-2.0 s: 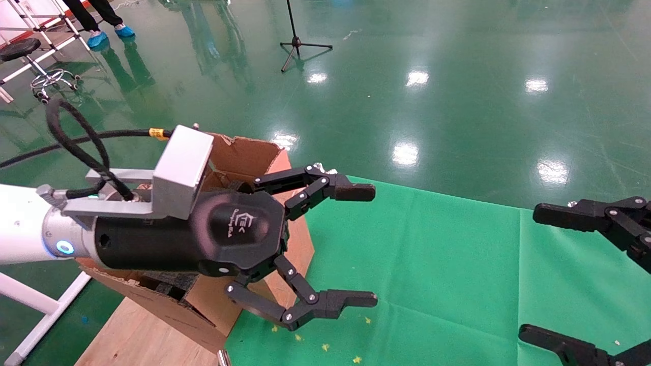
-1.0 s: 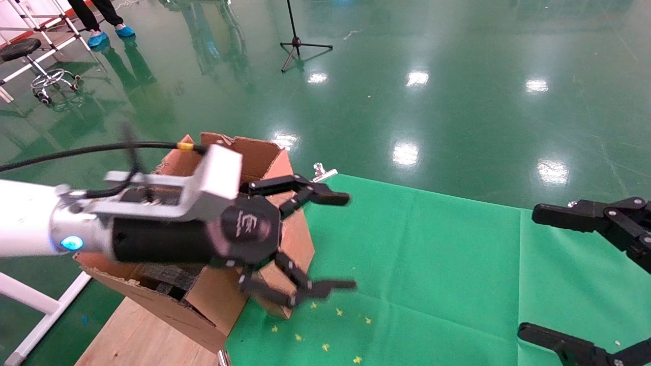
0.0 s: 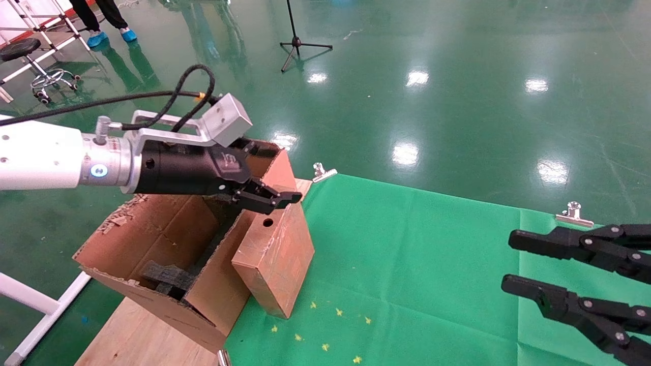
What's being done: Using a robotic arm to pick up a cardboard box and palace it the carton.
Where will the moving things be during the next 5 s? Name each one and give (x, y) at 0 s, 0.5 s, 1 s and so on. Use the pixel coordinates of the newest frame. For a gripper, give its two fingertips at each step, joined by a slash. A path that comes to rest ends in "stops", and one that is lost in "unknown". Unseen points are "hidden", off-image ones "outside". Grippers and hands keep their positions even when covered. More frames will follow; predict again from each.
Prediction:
small brown cardboard box: (274, 251) (274, 251) (274, 251) (274, 251) (274, 251) (277, 247) (271, 232) (232, 226) (193, 220) (163, 219) (170, 234)
robot's left gripper: (296, 200)/(279, 164) (288, 203)/(261, 183) (297, 224)/(270, 204) (298, 236)/(272, 213) (298, 235)/(274, 214) (296, 230)/(281, 216) (260, 161)/(253, 155) (160, 125)/(154, 120) (152, 171)/(146, 168) (161, 190)/(155, 187) (171, 214)/(165, 212)
robot's right gripper: (606, 322)/(610, 271) (602, 302)/(603, 287) (602, 297)/(602, 291) (602, 297)/(602, 291) (602, 305)/(604, 283) (612, 335)/(617, 263) (629, 362)/(634, 251) outside/(640, 248) stops

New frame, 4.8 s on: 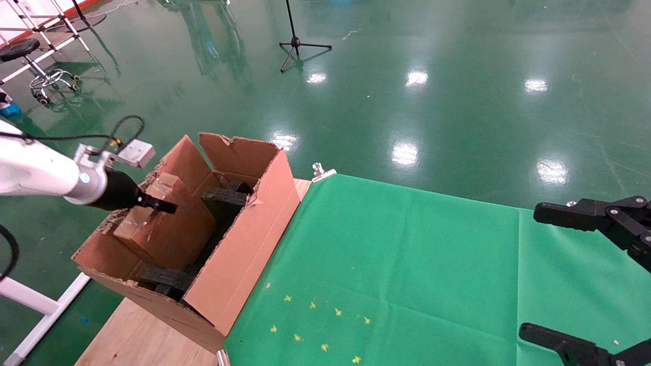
small brown cardboard box: (168, 229) (174, 242) (177, 247) (192, 253) (199, 257) (201, 259) (201, 259) (201, 259) hidden hidden hidden
robot's left gripper: (167, 204)/(161, 201) (176, 228)/(171, 225) (178, 230)/(172, 228) (178, 223)/(169, 218) (196, 164)/(176, 152) (208, 138)/(182, 116) (238, 152)/(215, 126) (285, 176)/(267, 143) (328, 209)/(315, 164) (362, 259)/(357, 188) (372, 299)/(374, 205)

